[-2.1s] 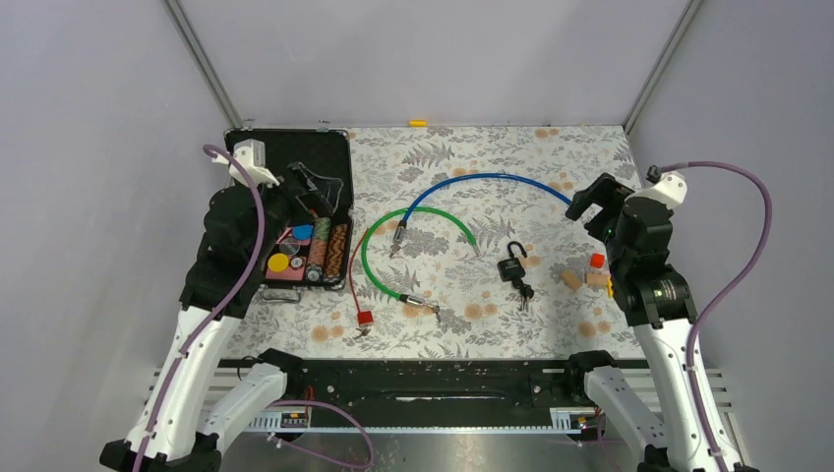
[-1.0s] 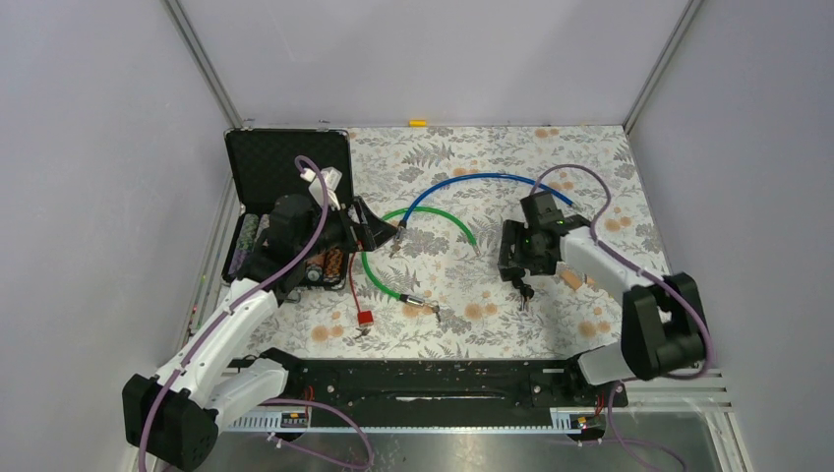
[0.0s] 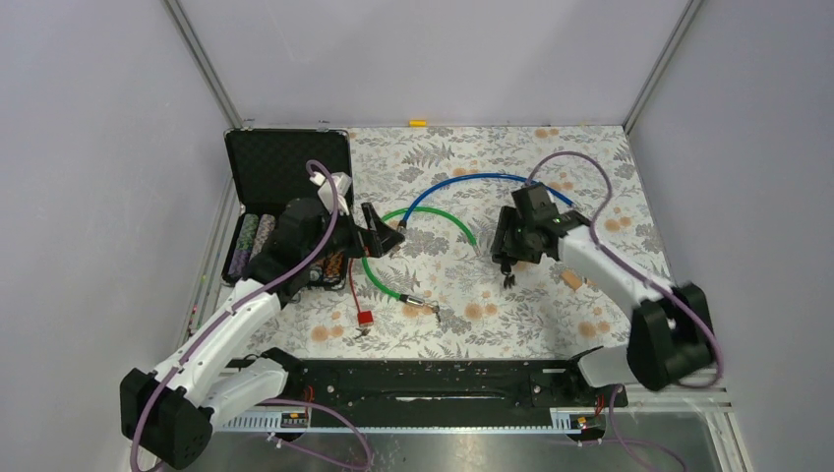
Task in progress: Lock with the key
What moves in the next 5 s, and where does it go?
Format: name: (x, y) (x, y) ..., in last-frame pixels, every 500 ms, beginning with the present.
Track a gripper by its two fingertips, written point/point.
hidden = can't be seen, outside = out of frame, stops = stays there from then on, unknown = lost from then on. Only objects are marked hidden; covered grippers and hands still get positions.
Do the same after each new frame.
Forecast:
black padlock: (506, 245) (469, 230) (472, 238) (472, 241) (462, 238) (440, 218) (444, 218) (440, 222) (437, 227) (437, 219) (434, 211)
black-headed keys: (508, 275) (462, 263) (468, 267) (468, 270) (455, 268) (418, 244) (412, 242) (401, 237) (398, 243) (397, 235) (395, 231)
robot's left gripper: (376, 235)/(404, 236) (430, 240)/(457, 252) (457, 229)/(484, 238) (476, 234)/(487, 238) (467, 237)/(477, 240) (431, 210)/(439, 211) (439, 212)/(443, 214) (429, 208)/(441, 215) (405, 179)/(428, 202) (425, 200)/(432, 230) (432, 203)/(432, 223)
robot's right gripper: (493, 250)/(515, 256) (460, 223)/(475, 238) (471, 226)/(484, 245) (472, 227)/(483, 248) (464, 225)/(484, 252) (477, 224)/(502, 217) (462, 222)/(468, 211) (463, 231)/(463, 229) (458, 226)/(459, 225) (462, 225)/(462, 224) (457, 214)/(457, 213)

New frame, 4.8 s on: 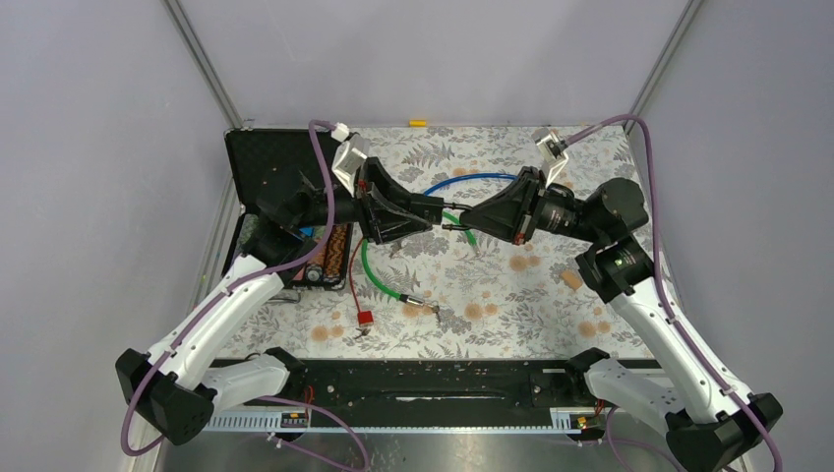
black padlock: (435, 211) (433, 211) (432, 213) (431, 210) (430, 203) (429, 193) (425, 190) (424, 189) (426, 190) (428, 212) (440, 238)
black-headed keys: (395, 231) hidden (395, 235) (394, 234) (393, 230) (390, 221) (391, 223) (395, 225) (397, 225) (397, 238) (413, 256)
robot's left gripper: (432, 208)/(432, 222) (431, 207)/(432, 217) (430, 210)/(431, 219) (429, 206)/(430, 213) (429, 203)/(431, 209) (433, 192)/(434, 198) (433, 191)/(436, 195) (434, 195)/(437, 198) (437, 193)/(440, 196) (433, 213)/(436, 217) (426, 215)/(436, 238)
robot's right gripper: (461, 216)/(461, 215) (453, 212)/(453, 212) (455, 211)/(457, 199) (455, 217)/(456, 214) (449, 212)/(449, 212) (443, 203)/(443, 203) (437, 197)/(437, 197) (435, 193)/(435, 193) (433, 192)/(433, 192) (441, 212)/(441, 212) (458, 233)/(458, 233)

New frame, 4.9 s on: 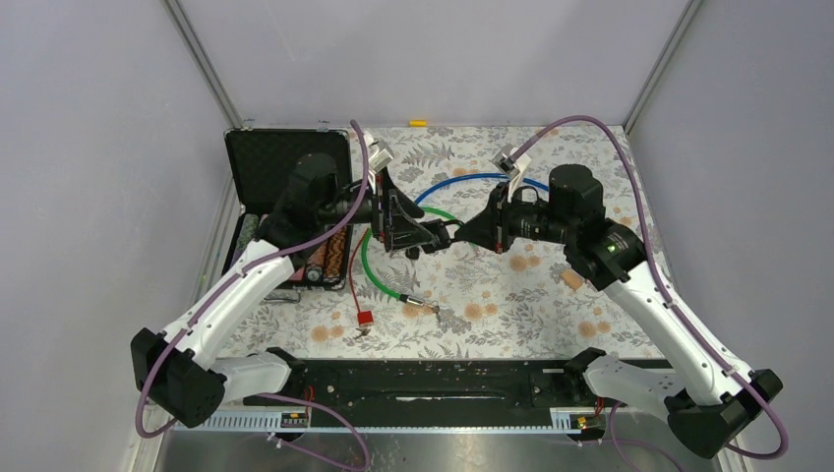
black padlock: (439, 235) (446, 263) (444, 262) (444, 260) (449, 210) (441, 177) (440, 160) (445, 152) (449, 141) (496, 192) (514, 224)
black-headed keys: (412, 252) (425, 289) (425, 288) (424, 287) (440, 253) (439, 227) (444, 215) (459, 218) (479, 223) (520, 234) (539, 244)
robot's left gripper: (426, 215)/(436, 237) (442, 249)/(444, 272) (447, 261)/(447, 269) (450, 261)/(449, 268) (453, 214)/(456, 220) (443, 169)/(446, 175) (446, 164)/(448, 170) (447, 158)/(448, 163) (434, 125)/(438, 126) (496, 202)/(501, 198) (533, 242)/(539, 237)
robot's right gripper: (457, 232)/(457, 231) (462, 258)/(462, 258) (460, 255)/(460, 255) (459, 253)/(459, 253) (448, 231)/(463, 204) (438, 206)/(444, 194) (434, 198)/(434, 196) (440, 210)/(440, 210) (457, 220)/(457, 220) (530, 220)/(530, 220) (554, 242)/(554, 242)

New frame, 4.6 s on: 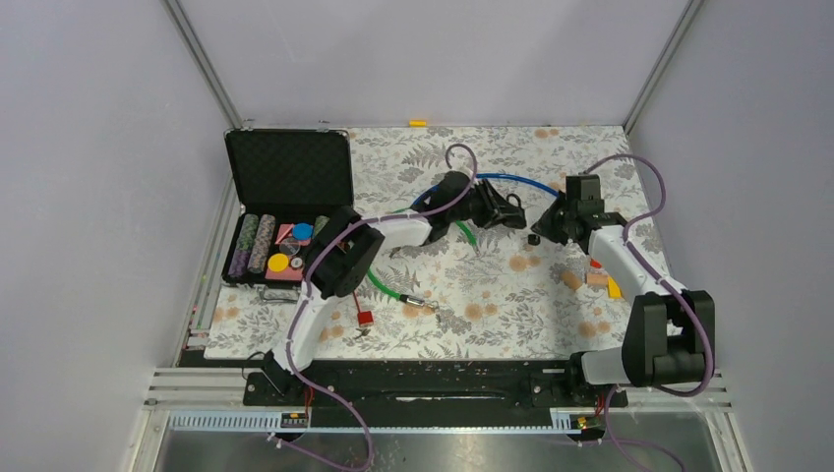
black padlock: (513, 213) (515, 228) (516, 244) (517, 257) (518, 257) (525, 258) (533, 259) stops
black-headed keys: (534, 237) (540, 247) (546, 257) (551, 265) stops
robot's left gripper: (515, 214)/(519, 210) (529, 256)/(534, 251) (520, 258)/(540, 245) (499, 242)/(528, 236) (418, 215)/(450, 208) (390, 224)/(422, 214) (384, 227)/(412, 220) (397, 221)/(417, 219) (402, 220)/(405, 220) (399, 225)/(401, 225) (399, 236)/(401, 237)
robot's right gripper: (536, 228)/(536, 228) (557, 248)/(557, 249) (553, 239)/(567, 254) (553, 228)/(570, 246) (505, 241)/(512, 244) (509, 256)/(515, 258) (513, 248)/(523, 250) (507, 238)/(518, 240) (507, 236)/(517, 239) (493, 222)/(504, 227) (439, 207)/(452, 225)

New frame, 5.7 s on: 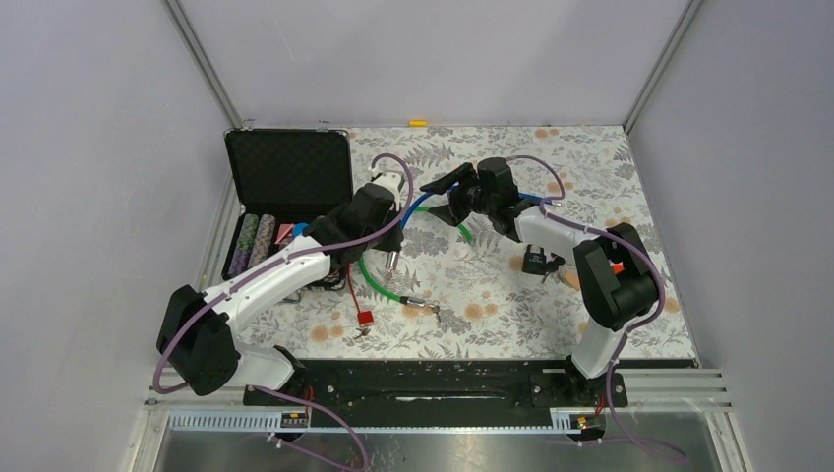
blue cable lock: (460, 211) (463, 206) (466, 202) (467, 202) (468, 203) (470, 202) (470, 200) (470, 200) (461, 174) (447, 173) (443, 163)
robot's left gripper: (399, 236)/(401, 236) (401, 234)/(404, 235) (401, 222)/(421, 227) (412, 215)/(431, 220) (420, 221)/(430, 224) (420, 224)/(430, 227) (419, 227)/(428, 230) (425, 226)/(427, 227) (409, 183)/(412, 184) (394, 166)/(397, 167) (381, 156)/(384, 157)
robot's right gripper: (422, 188)/(430, 209) (419, 190)/(420, 194) (430, 175)/(431, 178) (443, 179)/(444, 182) (446, 181)/(448, 184) (448, 178)/(451, 181) (450, 176)/(452, 179) (449, 174)/(451, 177) (445, 164)/(460, 175) (477, 188)/(510, 187) (475, 232)/(499, 228)

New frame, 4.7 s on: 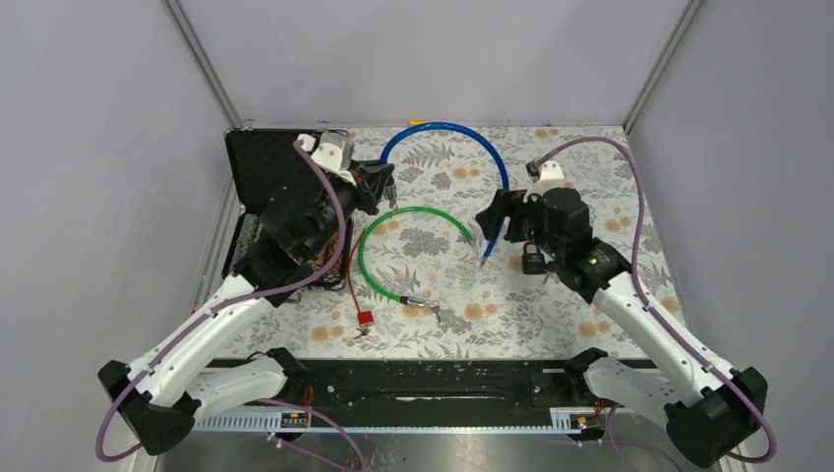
blue cable lock: (447, 171) (441, 159) (440, 156) (450, 149) (458, 137) (455, 137) (456, 137) (460, 138) (456, 141) (452, 143) (450, 143)
robot's left gripper: (388, 161)/(391, 162) (382, 156)/(385, 157) (377, 154)/(381, 155) (396, 169)/(399, 169) (431, 178)/(432, 178) (441, 182)/(442, 182) stops
robot's right gripper: (477, 216)/(508, 212) (472, 225)/(492, 220) (478, 225)/(484, 224) (476, 211)/(479, 211) (461, 181)/(464, 179) (449, 176)/(452, 173) (453, 171)/(456, 169) (459, 172)/(463, 170) (455, 174)/(458, 172) (451, 179)/(455, 177) (448, 177)/(451, 175)

